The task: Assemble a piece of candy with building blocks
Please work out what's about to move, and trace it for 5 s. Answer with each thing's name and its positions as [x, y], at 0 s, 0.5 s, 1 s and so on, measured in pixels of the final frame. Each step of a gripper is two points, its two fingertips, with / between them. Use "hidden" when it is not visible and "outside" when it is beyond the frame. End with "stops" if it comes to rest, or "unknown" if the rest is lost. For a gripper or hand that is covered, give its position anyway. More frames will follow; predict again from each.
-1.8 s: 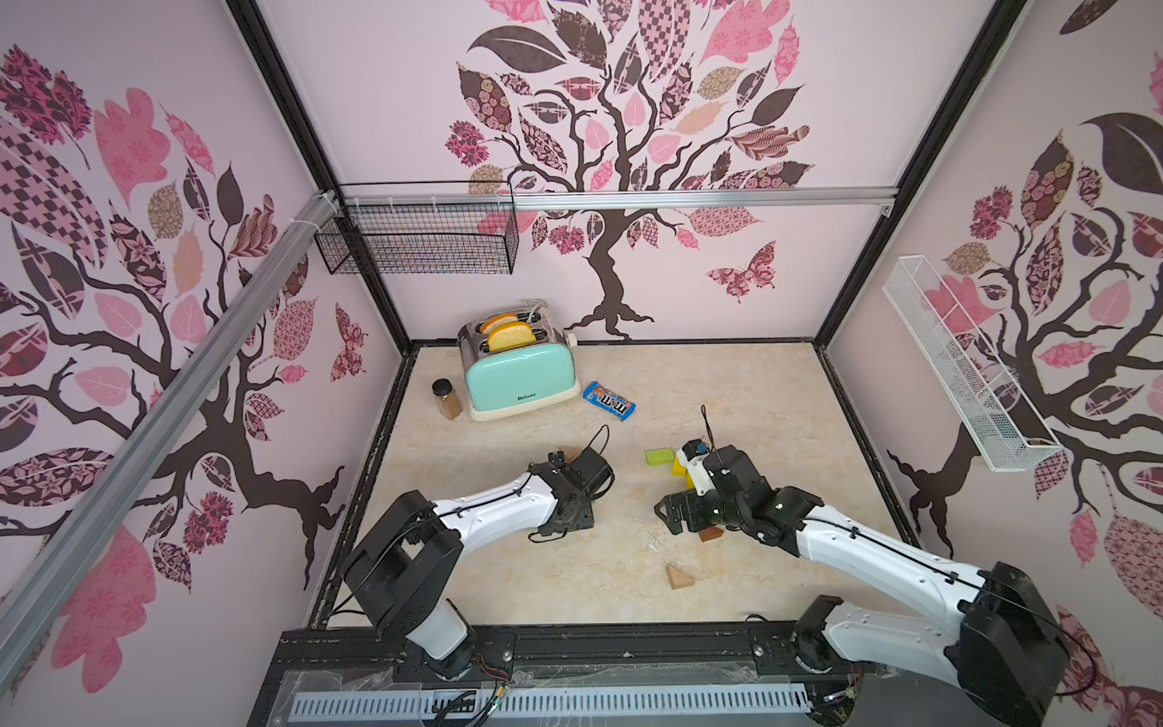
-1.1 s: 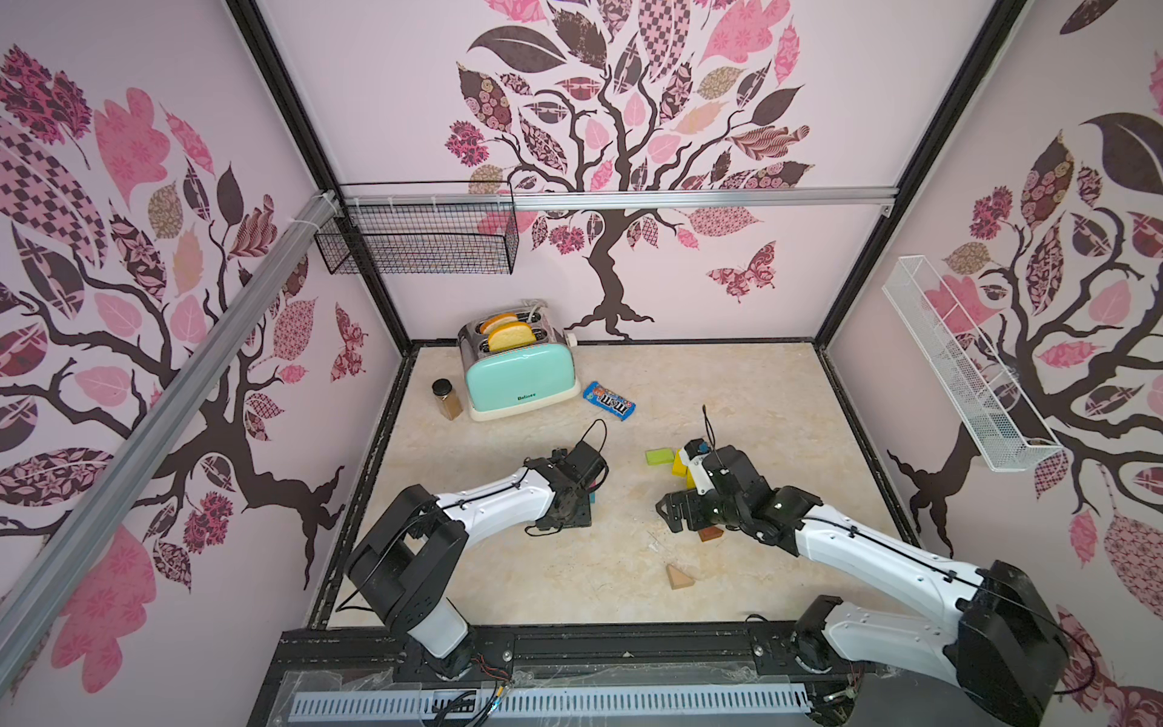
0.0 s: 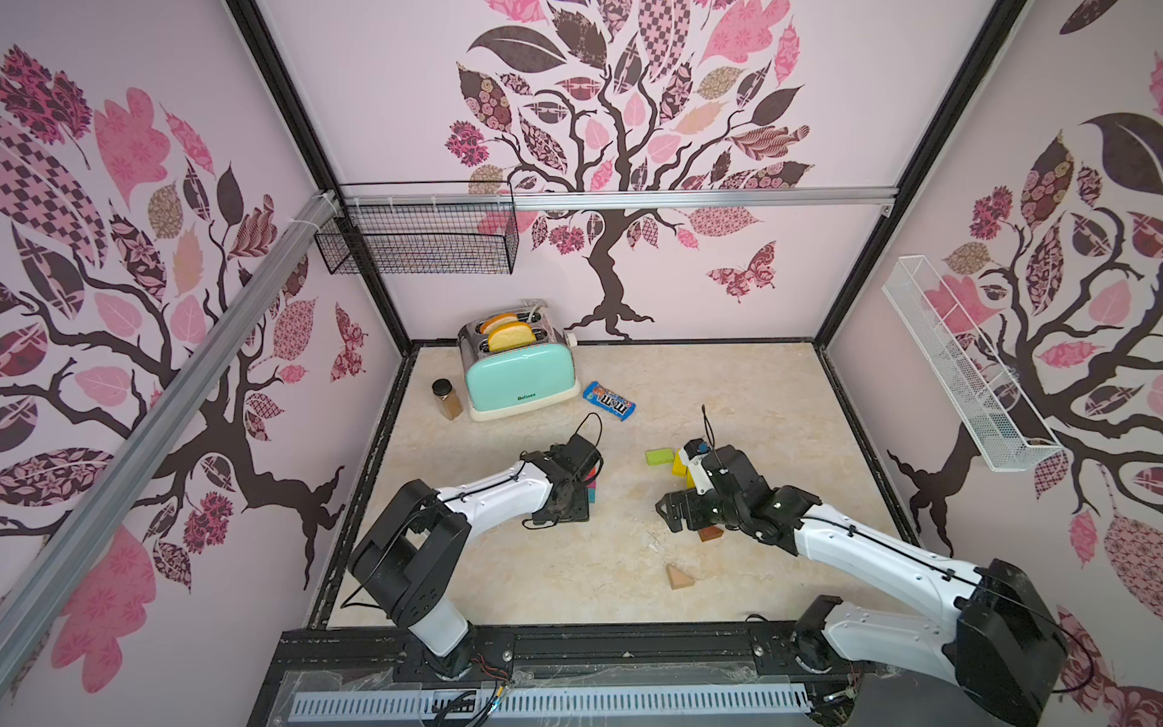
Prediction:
robot's left gripper: [550, 514]/[580, 511] [540, 507]/[581, 504] [555, 476]/[600, 474] [580, 468]/[622, 467] [582, 475]/[623, 473] [575, 475]/[618, 473] [572, 481]/[614, 477] [571, 477]/[613, 473] stops
robot's right gripper: [657, 507]/[695, 496] [662, 503]/[702, 491] [676, 454]/[717, 447] [682, 476]/[721, 472] [666, 486]/[701, 488] [644, 478]/[676, 479] [649, 471]/[683, 470] [653, 449]/[687, 451] stops

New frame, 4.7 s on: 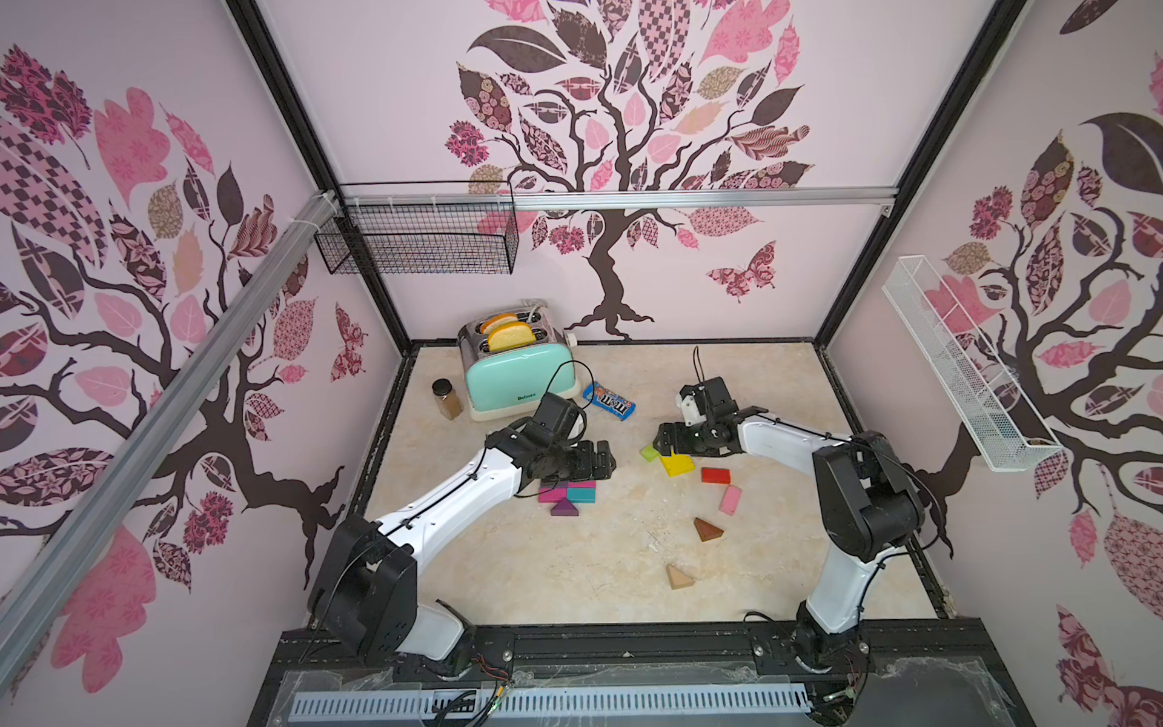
robot's left gripper: [573, 470]/[615, 465] [572, 472]/[613, 466] [571, 474]/[613, 469] [570, 477]/[611, 472] [570, 479]/[611, 474] [611, 434]/[648, 428] [638, 427]/[672, 420] [645, 427]/[677, 419] [644, 432]/[674, 424] [647, 440]/[678, 432] [659, 439]/[690, 434]
robot's right gripper: [655, 444]/[688, 445] [656, 446]/[689, 447] [655, 455]/[688, 456] [645, 459]/[677, 459] [652, 466]/[686, 466] [664, 494]/[697, 491] [650, 486]/[679, 487] [640, 477]/[667, 481] [636, 478]/[662, 483] [641, 487]/[669, 492] [679, 480]/[714, 481]

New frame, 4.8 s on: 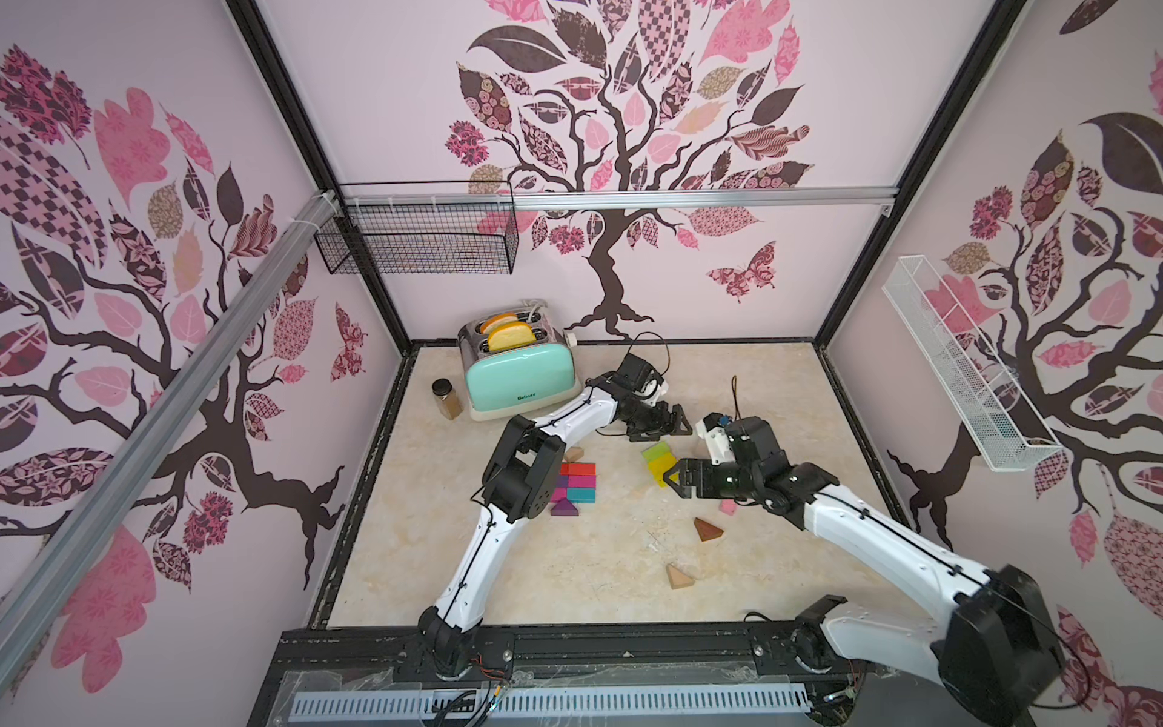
yellow rectangular block: [661, 463] [669, 478] stops
yellow rectangular block: [669, 474] [674, 489] stops
pink rectangular block: [730, 500] hidden [730, 500] [730, 500] [729, 499] [722, 495] stops
robot's left gripper: [657, 435]/[688, 430] [673, 452]/[704, 450] [665, 456]/[698, 453] [643, 448]/[677, 448] [634, 460]/[667, 460] [630, 453]/[663, 451] [630, 453]/[662, 452] [609, 465]/[644, 463] stops
robot's right gripper: [664, 477]/[697, 478] [692, 488]/[728, 492] [704, 488]/[744, 492] [713, 477]/[754, 482] [705, 502]/[744, 510] [690, 490]/[724, 501] [689, 480]/[722, 491] [694, 427]/[730, 429] [692, 429]/[724, 426] [707, 449]/[730, 447] [705, 456]/[728, 456]

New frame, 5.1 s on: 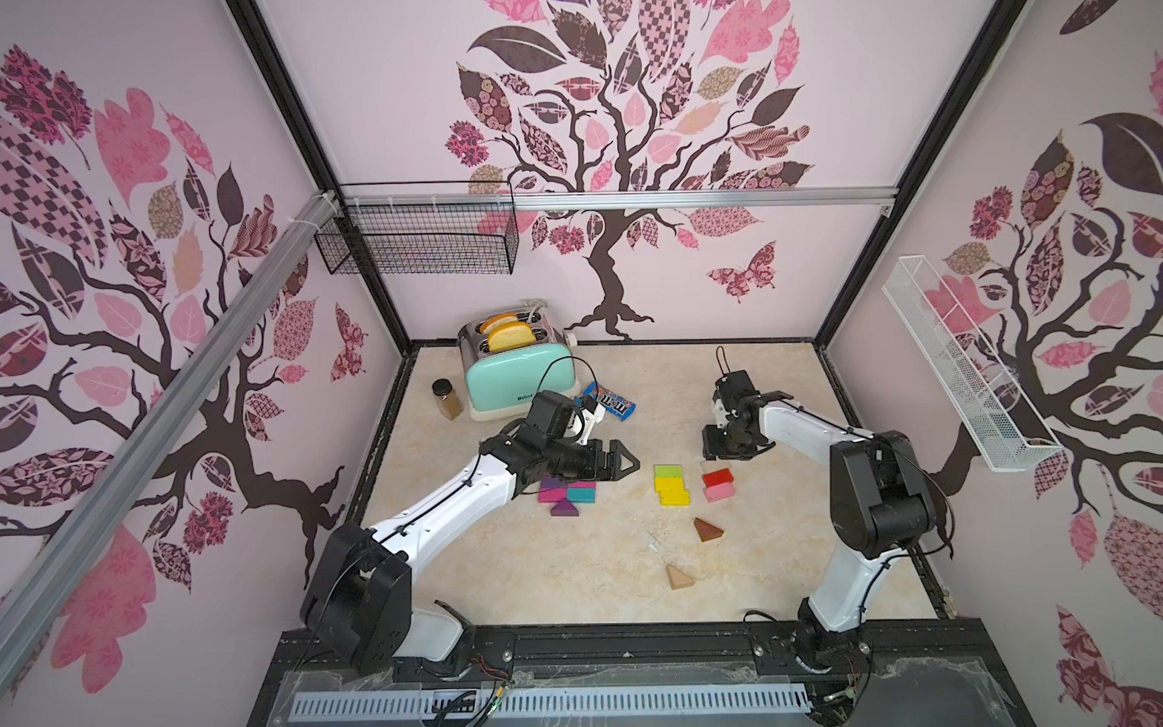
red rectangular block: [718, 478] [718, 478] [718, 478] [718, 478] [718, 478] [712, 478] [706, 479] [699, 481] stops
natural wood rectangular block: [714, 465] [714, 465] [714, 465] [714, 465] [714, 465] [707, 464] [701, 463] [696, 461] stops
robot's right gripper: [704, 454]/[727, 454] [716, 449]/[744, 455] [719, 429]/[738, 447] [719, 431]/[730, 450] [722, 442]/[732, 462] [711, 446]/[722, 466] [707, 449]/[717, 469] [702, 451]/[712, 471] [695, 452]/[704, 472] [691, 422]/[715, 434] [684, 425]/[710, 425]

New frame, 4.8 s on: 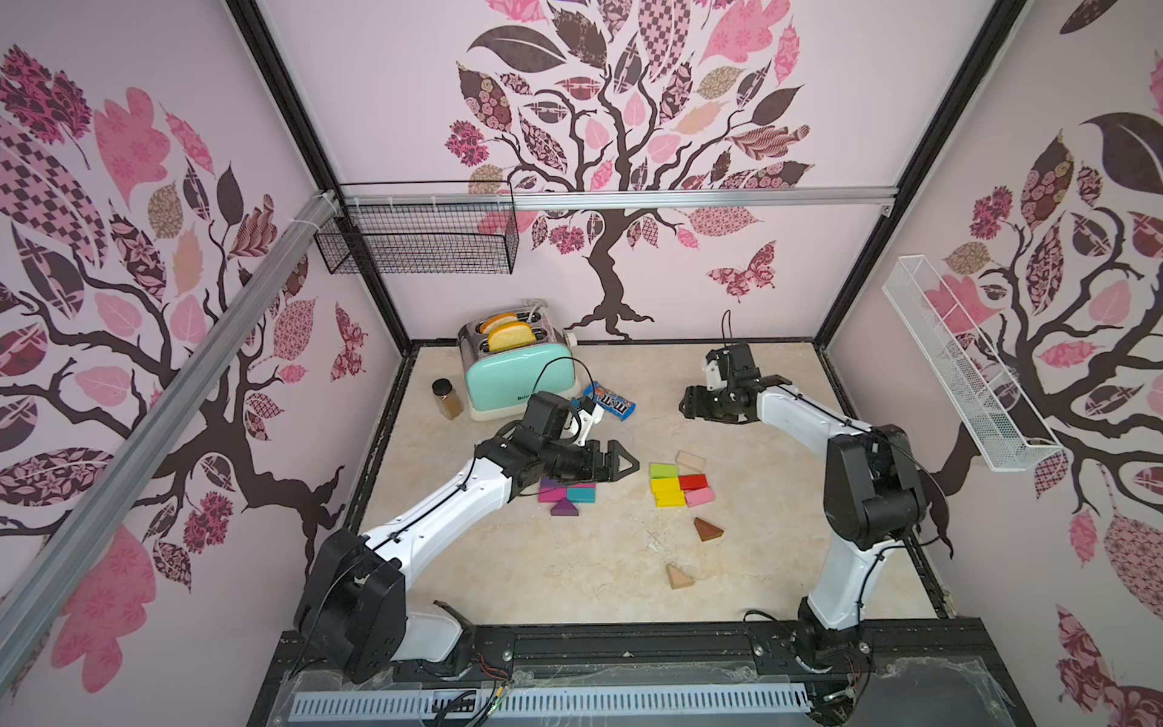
robot's left gripper: [605, 471]/[638, 467] [605, 469]/[639, 465] [606, 469]/[639, 465] [606, 469]/[639, 465] [606, 469]/[639, 465] [638, 518]/[674, 514] [660, 518]/[693, 508] [670, 518]/[702, 505] [669, 514]/[700, 500] [664, 508]/[695, 492] [652, 509]/[684, 496]
robot's right gripper: [680, 407]/[706, 410] [683, 440]/[710, 437] [682, 446]/[706, 441] [683, 457]/[706, 451] [685, 458]/[708, 452] [671, 432]/[694, 426] [661, 456]/[681, 446] [663, 464]/[680, 453] [661, 464]/[675, 455] [655, 462]/[667, 453] [656, 437]/[678, 428]

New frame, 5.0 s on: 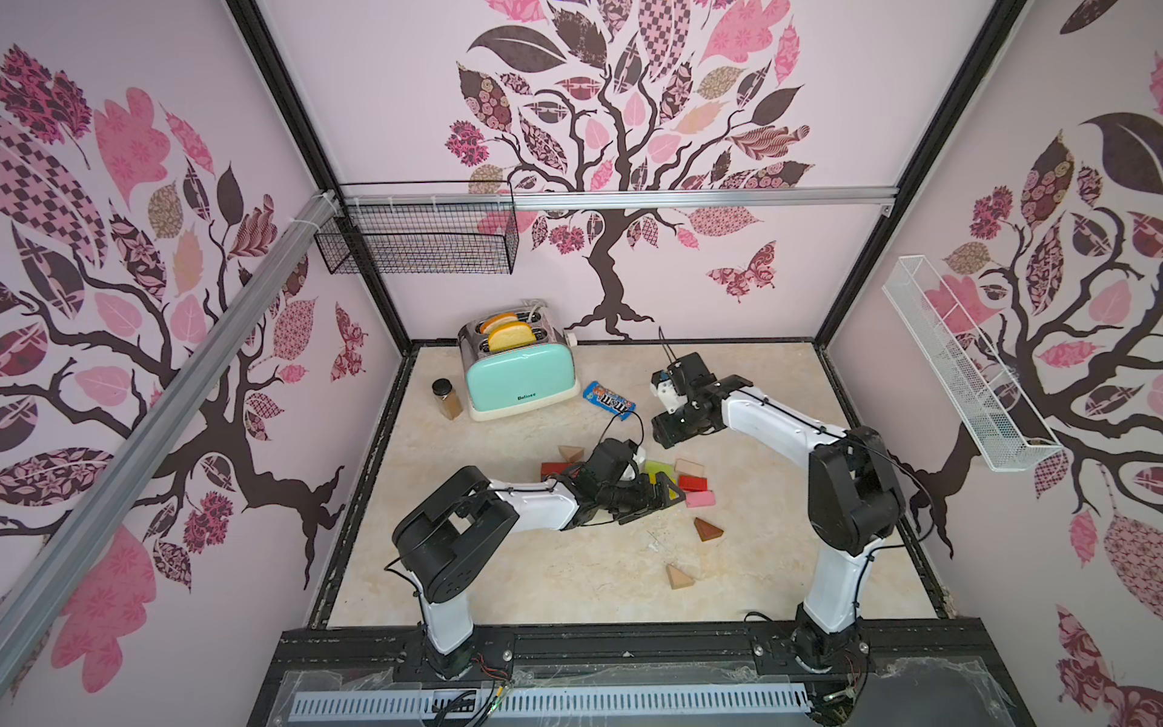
robot's left gripper: [652, 509]/[684, 496] [648, 497]/[680, 486] [631, 492]/[663, 481] [630, 492]/[662, 481] [628, 492]/[660, 482] [628, 492]/[660, 482] [625, 490]/[659, 481] [623, 488]/[657, 479] [622, 487]/[656, 477] [621, 486]/[655, 477] [625, 472]/[656, 457]
robot's right gripper: [656, 437]/[678, 427] [699, 483]/[721, 482] [687, 511]/[707, 513] [679, 509]/[699, 511] [676, 508]/[695, 510] [678, 506]/[697, 507] [676, 446]/[695, 442] [679, 450]/[696, 445] [680, 457]/[695, 452] [681, 462]/[699, 456] [711, 452]/[735, 457]

